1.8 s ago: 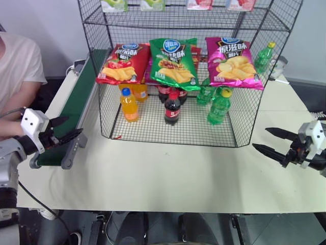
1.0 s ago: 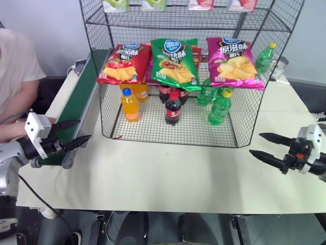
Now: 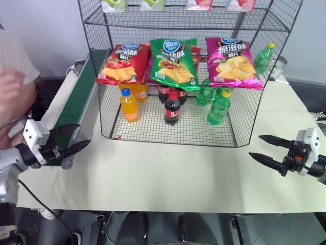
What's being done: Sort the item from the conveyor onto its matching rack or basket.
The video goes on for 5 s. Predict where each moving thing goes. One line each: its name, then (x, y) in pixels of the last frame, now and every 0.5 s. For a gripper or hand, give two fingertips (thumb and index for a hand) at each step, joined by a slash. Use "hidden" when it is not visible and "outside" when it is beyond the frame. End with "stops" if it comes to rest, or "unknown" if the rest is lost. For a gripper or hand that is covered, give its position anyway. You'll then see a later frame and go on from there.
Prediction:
green chip bag: (174, 64) (173, 65) (134, 65) (79, 50) (80, 52) (100, 62) (97, 62) (90, 67) (84, 74) (78, 86) (72, 98)
left gripper: (80, 125)/(91, 140) (81, 126)/(92, 141) (82, 125)/(93, 140) (83, 127)/(95, 140) (80, 128)/(94, 140) (76, 129)/(91, 140) (67, 129)/(83, 139) (47, 134)/(67, 139) (29, 150)/(53, 152) (19, 162)/(45, 164) (7, 169)/(34, 168)
right gripper: (249, 153)/(258, 136) (247, 153)/(256, 137) (245, 153)/(254, 136) (240, 150)/(248, 134) (229, 147)/(238, 129) (221, 144)/(229, 125) (216, 145)/(224, 125) (203, 152)/(208, 130) (188, 158)/(191, 133) (185, 156)/(187, 131) (184, 156)/(186, 131)
human hand on the left: (18, 84)/(24, 76) (114, 69)/(128, 68) (115, 66)/(130, 59) (66, 44)/(77, 36) (78, 46)/(85, 39) (105, 62)/(112, 53) (106, 60)/(112, 51) (73, 68)/(80, 60) (30, 78)/(35, 77) (28, 74)/(33, 78) outside

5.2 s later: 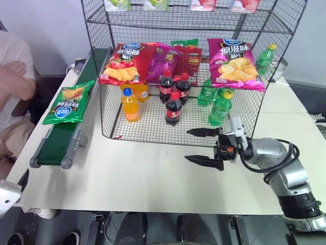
green chip bag: (70, 104) (59, 120) (48, 137) (43, 135) (38, 133) (36, 133) (36, 134) (36, 134) (36, 134) (36, 133) (32, 134)
left gripper: (1, 171)/(28, 169) (12, 165)/(35, 170) (23, 160)/(43, 171) (23, 154)/(43, 164) (23, 148)/(43, 157) (25, 145)/(45, 154) (25, 146)/(45, 156) (18, 148)/(41, 157) (5, 151)/(33, 155) (7, 145)/(34, 148) (14, 142)/(32, 143)
right gripper: (184, 157)/(186, 132) (179, 168)/(179, 142) (175, 177)/(172, 149) (175, 174)/(174, 147) (176, 171)/(176, 144) (177, 169)/(178, 143) stops

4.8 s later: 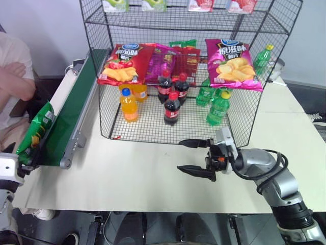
green chip bag: (36, 133) (25, 134) (23, 122) (53, 113) (79, 127) (100, 133) (126, 130) (134, 132) (143, 138) (148, 136) (150, 138)
left gripper: (15, 142)/(39, 144) (13, 140)/(22, 141) (11, 120)/(15, 122) (42, 104)/(45, 107) (77, 114)/(79, 117) (94, 118)/(96, 121) (109, 108)/(110, 111) (123, 110)/(124, 112) (129, 113)/(130, 115) (131, 105)/(133, 107) (132, 108)/(134, 110)
right gripper: (177, 167)/(178, 143) (178, 168)/(179, 144) (177, 166)/(179, 142) (178, 161)/(181, 137) (179, 156)/(182, 133) (181, 153)/(184, 132) (186, 149)/(188, 131) (170, 147)/(171, 130) (170, 154)/(172, 139) (171, 163)/(176, 145) (166, 158)/(170, 150)

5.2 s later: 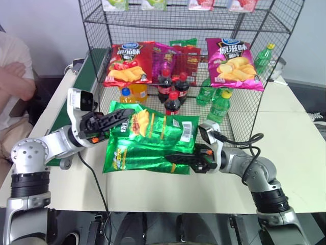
green chip bag: (151, 139) (158, 142) (181, 99) (186, 67) (183, 63) (184, 50) (181, 54) (174, 60) (166, 62) (169, 53) (172, 56)
left gripper: (132, 109)/(134, 111) (117, 117)/(117, 122) (113, 130)/(115, 137) (118, 125)/(122, 136) (122, 124)/(128, 135) (125, 125)/(131, 139) (113, 105)/(125, 124) (113, 103)/(126, 120) (116, 103)/(129, 121) stops
right gripper: (165, 157)/(167, 152) (170, 159)/(172, 155) (186, 118)/(190, 115) (207, 70)/(205, 74) (200, 65)/(198, 69) (199, 53)/(197, 57) (196, 57)/(194, 61) (189, 63)/(187, 67) (179, 57)/(171, 75) (172, 61)/(168, 71) (173, 67)/(171, 71)

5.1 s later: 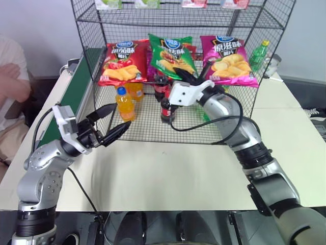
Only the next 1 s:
right gripper: (173, 68)/(171, 72) (175, 65)/(170, 78) (174, 62)/(166, 84)

